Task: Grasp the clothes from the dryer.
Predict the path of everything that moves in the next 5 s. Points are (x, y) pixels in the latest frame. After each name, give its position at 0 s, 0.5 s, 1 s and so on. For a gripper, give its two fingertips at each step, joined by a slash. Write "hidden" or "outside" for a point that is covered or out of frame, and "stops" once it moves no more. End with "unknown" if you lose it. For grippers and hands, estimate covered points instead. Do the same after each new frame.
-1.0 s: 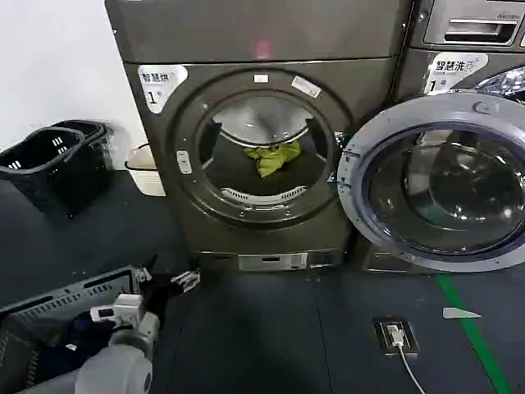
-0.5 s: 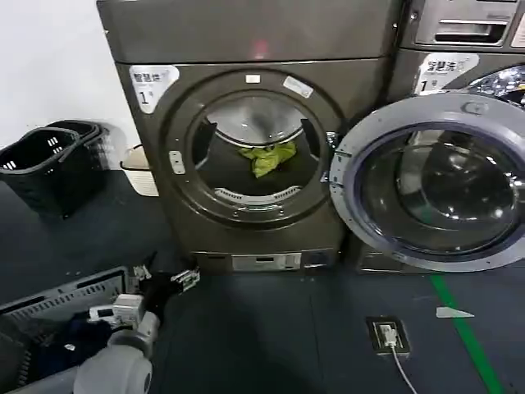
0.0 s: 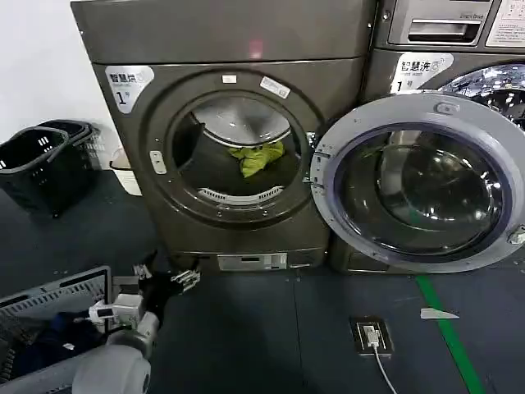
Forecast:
yellow-green cloth: (257, 158) (240, 158) (241, 162) (243, 167) (242, 174) (237, 182) (234, 191) (232, 201) (227, 218) (220, 242) (213, 259)
black robot gripper: (157, 250)/(197, 257) (157, 250)/(199, 255) (157, 246)/(199, 252) (157, 242)/(199, 248) (156, 241)/(198, 246) (160, 237)/(202, 243) (161, 236)/(203, 243) (161, 237)/(203, 245) (161, 237)/(204, 244) stops

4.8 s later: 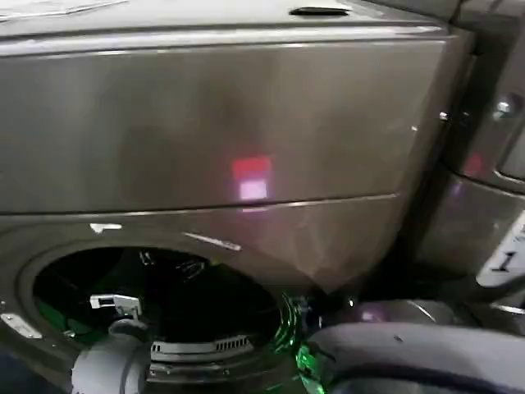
black robot gripper: (161, 236)/(204, 242) (162, 231)/(205, 238) (173, 216)/(213, 223) (183, 207)/(220, 212) (185, 217)/(219, 223) (187, 228)/(219, 233) (194, 230)/(215, 235) (201, 231)/(211, 234) (202, 227)/(207, 229) (199, 222)/(204, 223) (201, 233)/(206, 235)

